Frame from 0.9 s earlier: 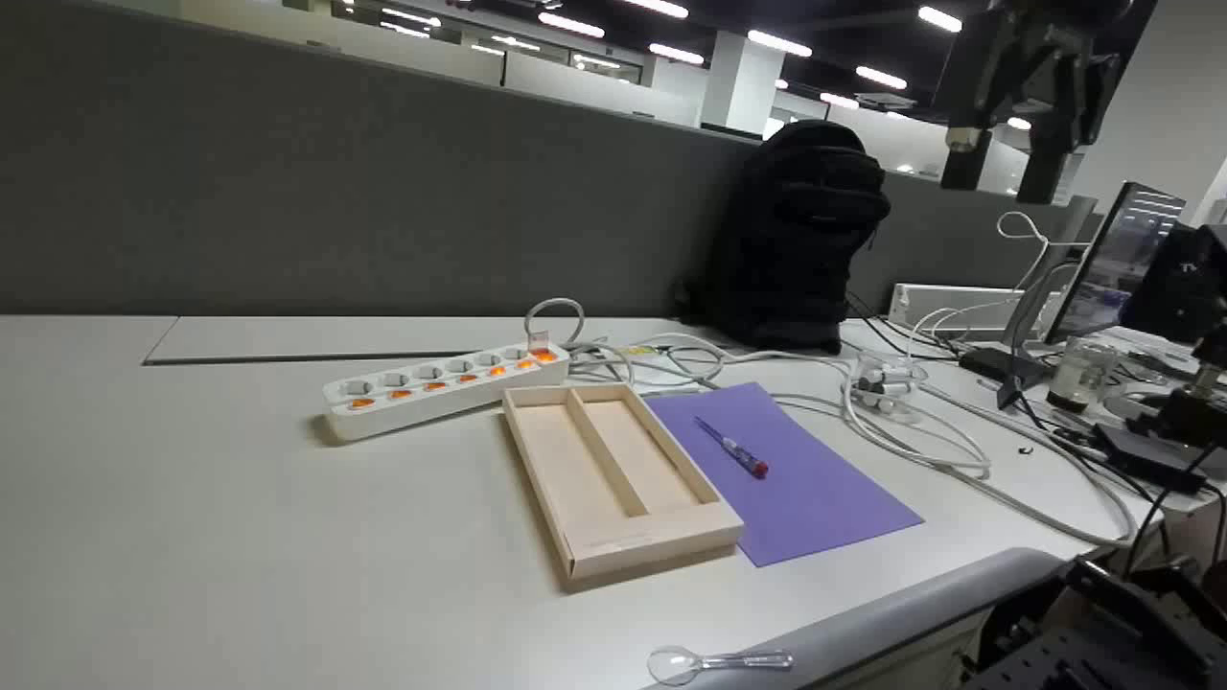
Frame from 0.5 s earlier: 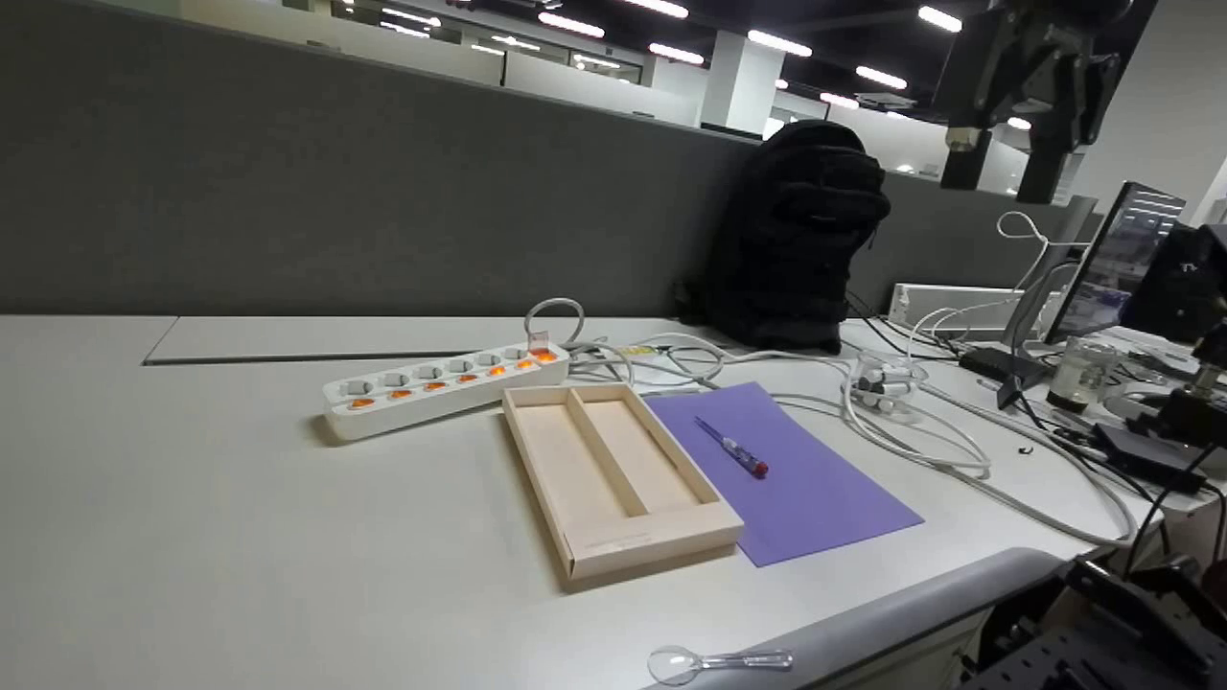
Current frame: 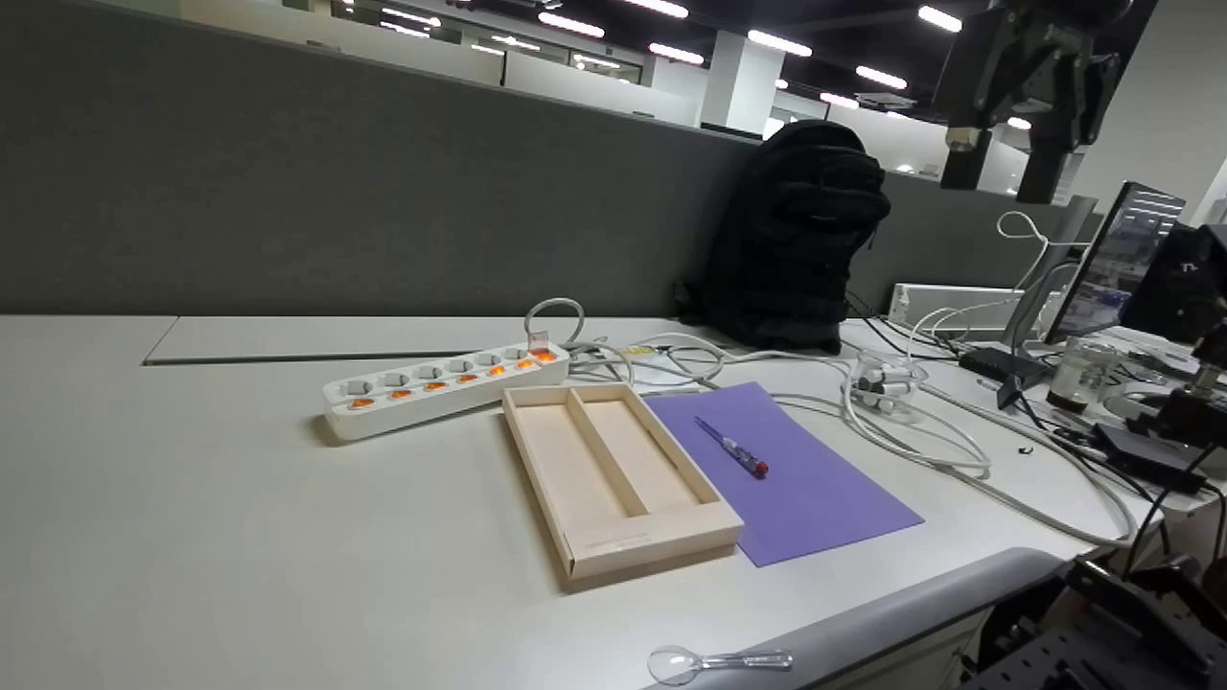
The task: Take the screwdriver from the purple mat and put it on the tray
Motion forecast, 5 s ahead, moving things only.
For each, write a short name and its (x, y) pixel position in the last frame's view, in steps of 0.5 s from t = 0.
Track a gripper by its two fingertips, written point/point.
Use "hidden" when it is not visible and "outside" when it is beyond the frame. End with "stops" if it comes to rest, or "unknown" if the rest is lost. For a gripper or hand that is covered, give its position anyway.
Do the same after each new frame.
black two-finger gripper: (957, 186)/(1033, 199) (936, 202)/(1019, 213) (913, 257)/(989, 256) (841, 309)/(909, 308) (798, 329)/(865, 330) (785, 347)/(848, 345) (742, 395)/(799, 385) (710, 429)/(763, 416) (704, 445)/(750, 434) (717, 453)/(742, 447) (726, 454)/(734, 452)

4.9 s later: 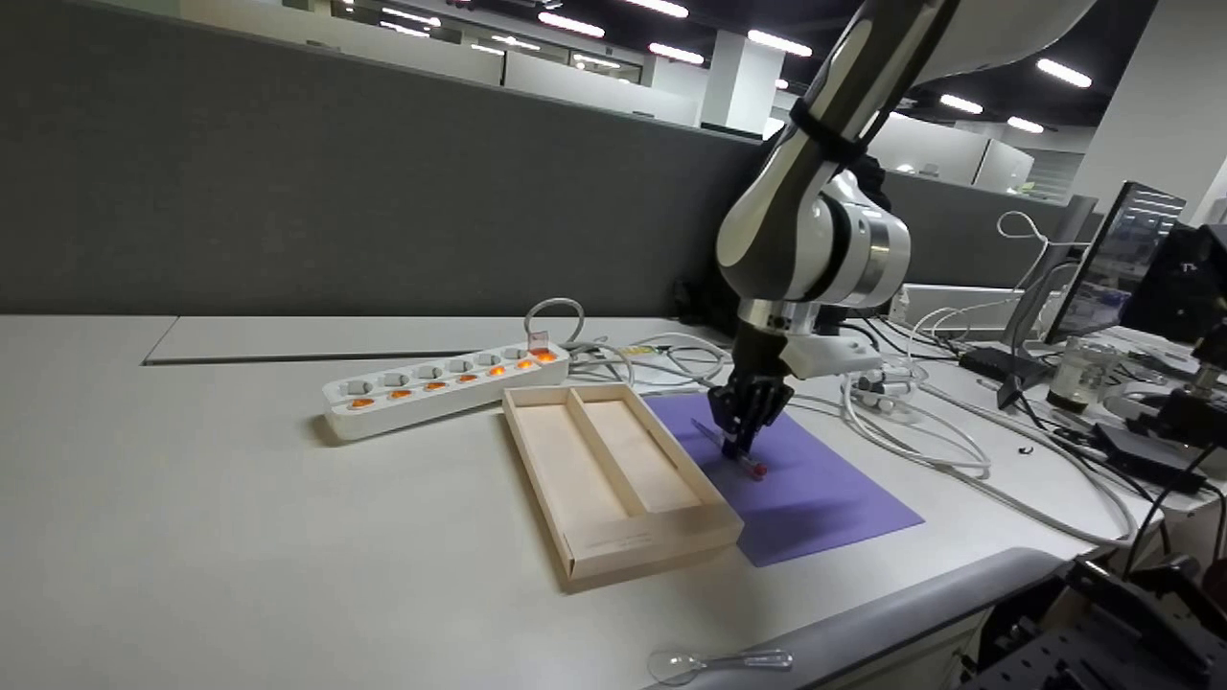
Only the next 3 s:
screwdriver with red cap: (736, 452) (700, 434) (625, 414) (613, 452) (602, 491) stops
black two-finger gripper: (730, 456)/(738, 454) (693, 438)/(702, 436) (615, 418)/(625, 416) (607, 457)/(616, 453) (598, 496)/(608, 491) (595, 506)/(621, 497) (581, 469)/(629, 459)

